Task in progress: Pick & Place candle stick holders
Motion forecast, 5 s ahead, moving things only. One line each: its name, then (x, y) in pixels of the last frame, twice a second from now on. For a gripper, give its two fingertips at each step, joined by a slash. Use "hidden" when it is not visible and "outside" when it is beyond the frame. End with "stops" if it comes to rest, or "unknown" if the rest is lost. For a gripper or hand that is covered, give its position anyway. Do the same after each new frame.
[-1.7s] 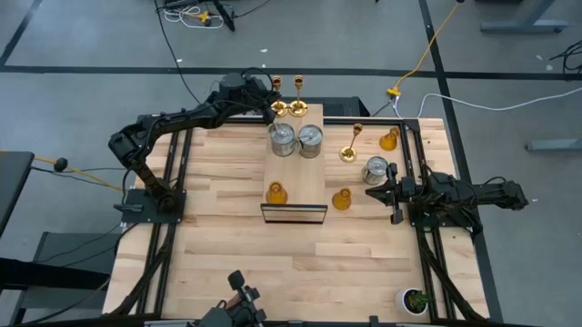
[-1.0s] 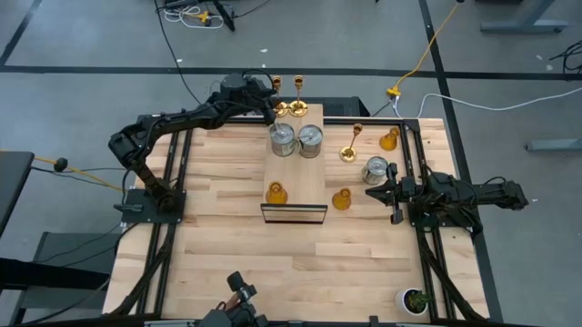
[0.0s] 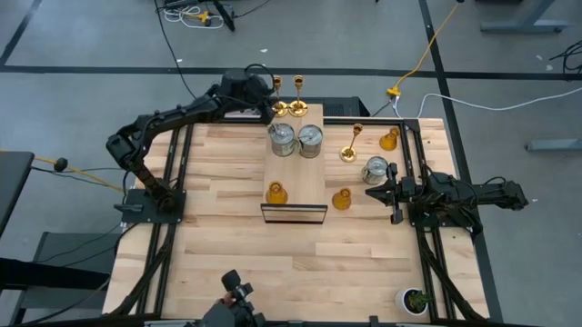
robot's left gripper: (275, 91)/(280, 99) (264, 95)/(273, 107) (255, 110)/(262, 120) (250, 115)/(253, 119) (257, 128)/(257, 128) (257, 128)/(257, 128) (258, 135)/(258, 135) (245, 148)/(245, 148) (247, 165)/(247, 165) (245, 185)/(245, 186) (243, 192)/(243, 192)

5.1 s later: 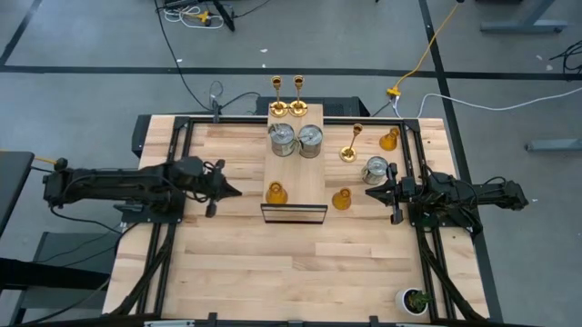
robot's left gripper: (242, 194)/(242, 194) (238, 195)/(238, 195) (236, 205)/(236, 206) (231, 204)/(231, 204) (227, 202)/(227, 203) (227, 198)/(227, 199) (227, 198)/(227, 199) (226, 197)/(226, 198) (229, 185)/(229, 186) (229, 185)/(229, 186) (228, 196)/(227, 197)

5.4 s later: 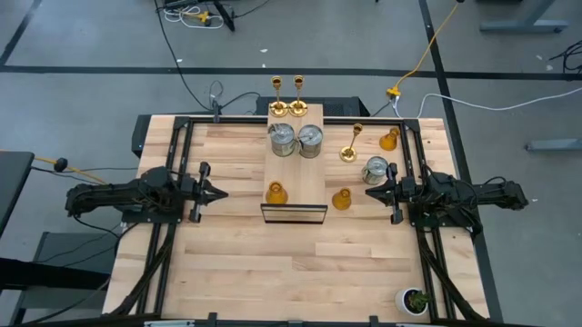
robot's right gripper: (366, 193)/(366, 191) (366, 193)/(366, 191) (366, 193)/(366, 191) (366, 193)/(366, 191) (366, 193)/(366, 191) (366, 190)/(366, 188) (367, 187)/(367, 186) (376, 174)/(376, 172) (381, 166)/(381, 164) (379, 156)/(379, 154) (365, 156)/(365, 155)

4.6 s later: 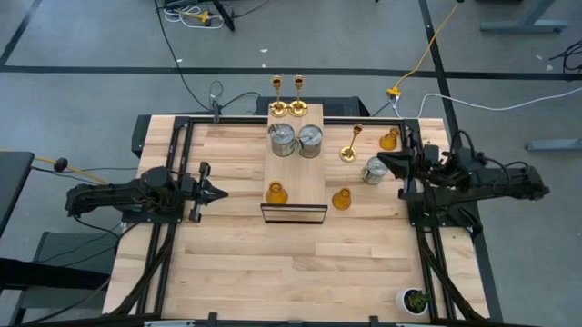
robot's right gripper: (377, 156)/(377, 154) (362, 157)/(362, 155) (367, 135)/(368, 134) (367, 134)/(375, 129) (357, 148)/(370, 136) (352, 149)/(364, 137) (348, 147)/(361, 136) (348, 141)/(362, 132) (351, 137)/(365, 128) (347, 138)/(360, 128) (343, 140)/(356, 131)

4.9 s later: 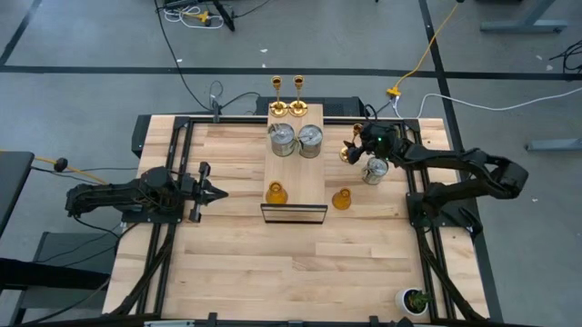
gold candlestick holder: (351, 144) (351, 144) (351, 144) (351, 144) (353, 144) (353, 140) (353, 129) (352, 108) (342, 98) (327, 97) (322, 101)
robot's right gripper: (344, 141)/(356, 131) (345, 138)/(354, 131) (347, 137)/(352, 133) (348, 136)/(351, 134) (349, 135)/(350, 135) (349, 134)/(350, 133) (350, 123)/(350, 122) (350, 99)/(351, 99) (336, 89)/(337, 89) (322, 90)/(323, 89) (318, 93)/(318, 93)

